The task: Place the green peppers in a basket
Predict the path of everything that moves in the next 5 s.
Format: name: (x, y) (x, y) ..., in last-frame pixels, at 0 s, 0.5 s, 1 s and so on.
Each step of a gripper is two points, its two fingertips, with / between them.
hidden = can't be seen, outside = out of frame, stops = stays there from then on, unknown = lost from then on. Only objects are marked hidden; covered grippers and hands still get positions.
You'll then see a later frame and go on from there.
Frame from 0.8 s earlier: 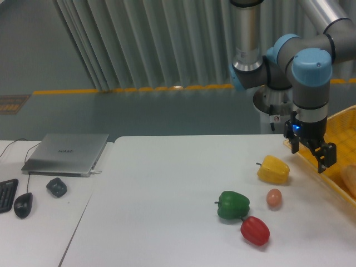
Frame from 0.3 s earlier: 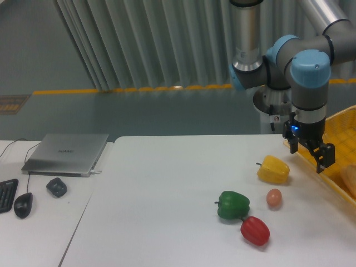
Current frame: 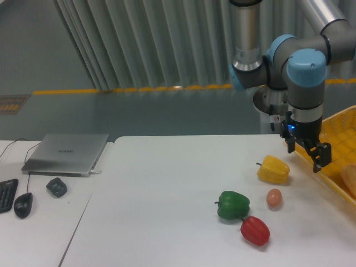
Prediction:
gripper: (316, 170)/(292, 152) (314, 170)/(289, 153) (300, 169)/(272, 157) (256, 176)/(239, 158) (239, 193)/(228, 173) (236, 200)/(227, 178) (236, 203)/(227, 181) (238, 206)/(228, 185) (241, 210)/(231, 188) (244, 210)/(233, 189) (245, 212)/(231, 191)

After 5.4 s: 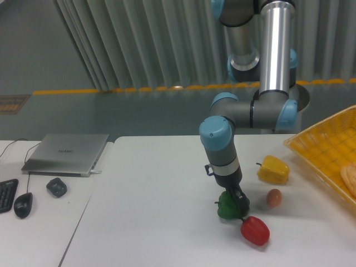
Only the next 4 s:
green bell pepper: (233, 205) (231, 204) (249, 189) (276, 170) (311, 151) (334, 139) (331, 139) (330, 143) (332, 148)
gripper: (243, 212)/(230, 192) (241, 205)/(236, 199) (253, 189)/(248, 184) (289, 166)/(283, 161) (326, 150)/(320, 144) (350, 138)/(345, 129) outside/(345, 120) outside/(344, 120) (355, 144)/(337, 122)

